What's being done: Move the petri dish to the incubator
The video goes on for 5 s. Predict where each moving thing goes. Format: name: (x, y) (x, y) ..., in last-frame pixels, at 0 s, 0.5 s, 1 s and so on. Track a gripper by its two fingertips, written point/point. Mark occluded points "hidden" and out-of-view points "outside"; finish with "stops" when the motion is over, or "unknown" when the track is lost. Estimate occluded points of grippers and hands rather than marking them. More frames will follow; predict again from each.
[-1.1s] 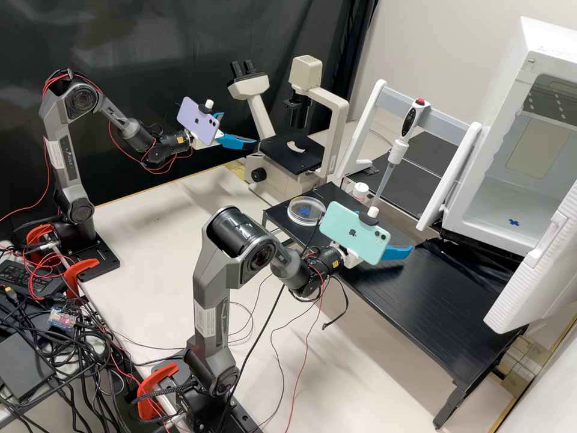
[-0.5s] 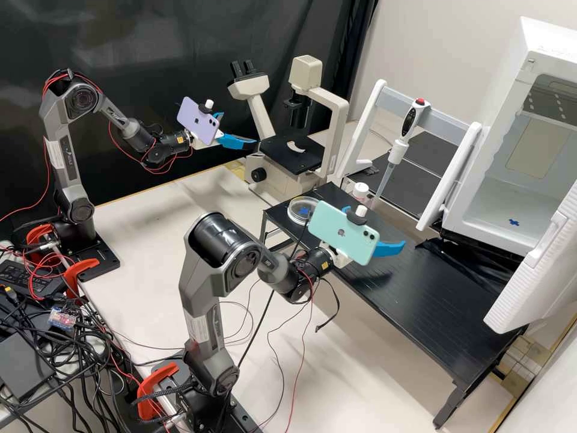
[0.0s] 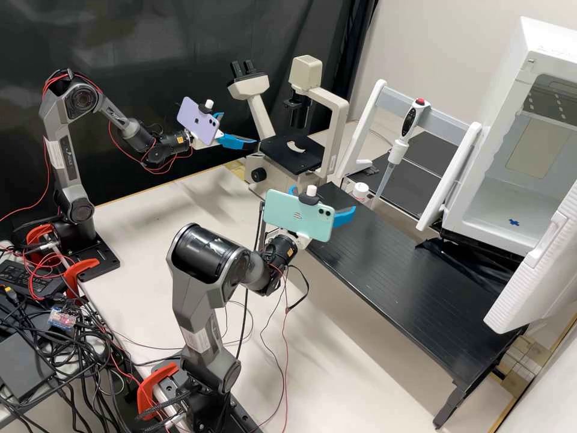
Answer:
clear petri dish: hidden (307, 211) (307, 211) (307, 211) (307, 211) (312, 212) (385, 235) (472, 242) hidden hidden hidden
robot's right gripper: (354, 210)/(302, 189) (337, 219)/(286, 202) (327, 216)/(294, 205) (326, 216)/(293, 205) (327, 216)/(294, 205) (334, 218)/(301, 206) (407, 246)/(374, 224) (494, 257)/(461, 228) (535, 246)/(503, 214) (541, 237)/(510, 208) (535, 232)/(503, 206)

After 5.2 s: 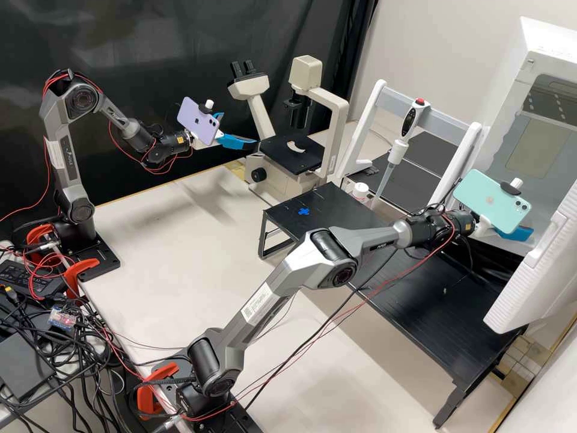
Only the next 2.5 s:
robot's right gripper: (532, 232)/(501, 207) (542, 239)/(491, 202) (537, 245)/(487, 208) (537, 256)/(486, 213) (520, 268)/(469, 214) (423, 236)/(369, 193)

